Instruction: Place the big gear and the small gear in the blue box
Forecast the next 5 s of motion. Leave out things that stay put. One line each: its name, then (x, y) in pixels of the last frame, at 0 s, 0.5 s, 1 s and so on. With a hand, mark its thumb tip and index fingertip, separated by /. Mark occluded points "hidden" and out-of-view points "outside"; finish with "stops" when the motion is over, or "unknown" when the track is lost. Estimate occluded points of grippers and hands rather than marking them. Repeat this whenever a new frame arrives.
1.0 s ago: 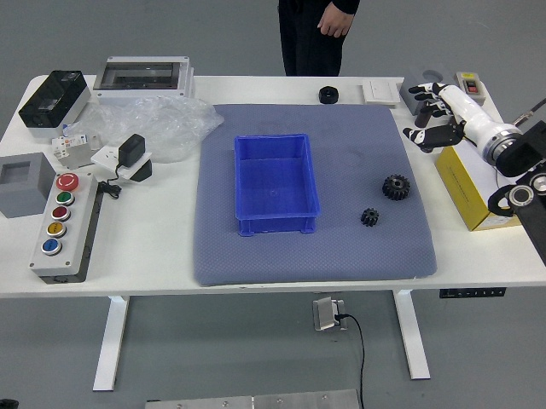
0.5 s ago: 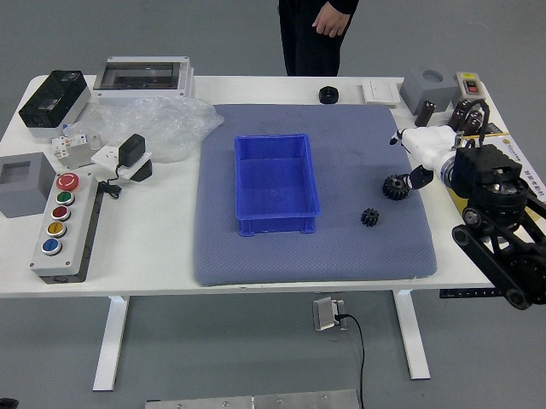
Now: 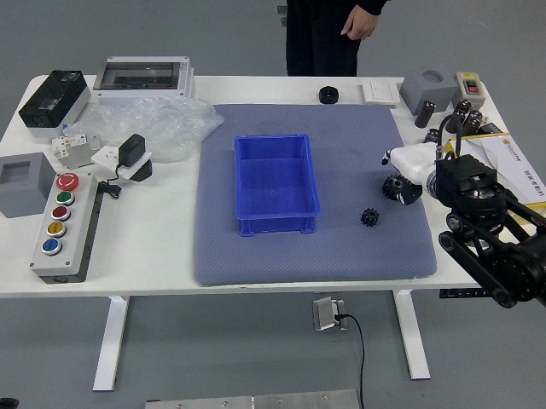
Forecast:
big black gear: (396, 187) (396, 187) (396, 187) (396, 187) (396, 187) (396, 187) (396, 182) (389, 164) (344, 135) (282, 146) (265, 180)
white five-fingered robot hand: (399, 198)/(383, 163) (405, 193)/(392, 153) (403, 196)/(390, 156) (399, 200)/(388, 162) (398, 204)/(388, 169) (396, 203)/(389, 173) (393, 196)/(392, 170) (385, 178)/(386, 151) (343, 152)/(341, 118) (285, 161)/(279, 121) (273, 171)/(270, 118)
human hand: (341, 34)/(350, 38) (365, 32)/(376, 33) (392, 0)/(398, 3) outside outside outside outside outside outside outside outside

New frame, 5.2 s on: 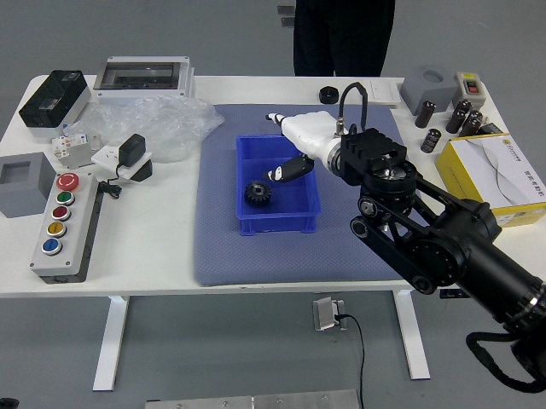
small black gear: hidden (369, 217) (369, 217) (369, 217) (369, 217) (369, 217) (369, 217) (370, 214) (365, 190) (329, 143) (285, 159)
white five-fingered robot hand: (268, 176)/(267, 117) (330, 186)/(337, 142) (353, 207)/(360, 179) (356, 216)/(363, 194) (357, 222)/(363, 204) (358, 224)/(362, 207) (362, 228)/(364, 211) (366, 225)/(364, 208) (362, 202)/(359, 183) (326, 157)/(322, 136) (282, 168)/(277, 142)
human hand: outside outside outside outside outside outside outside (350, 11)/(360, 17) (322, 4)/(333, 16) (322, 4)/(332, 20) (324, 9)/(330, 17)

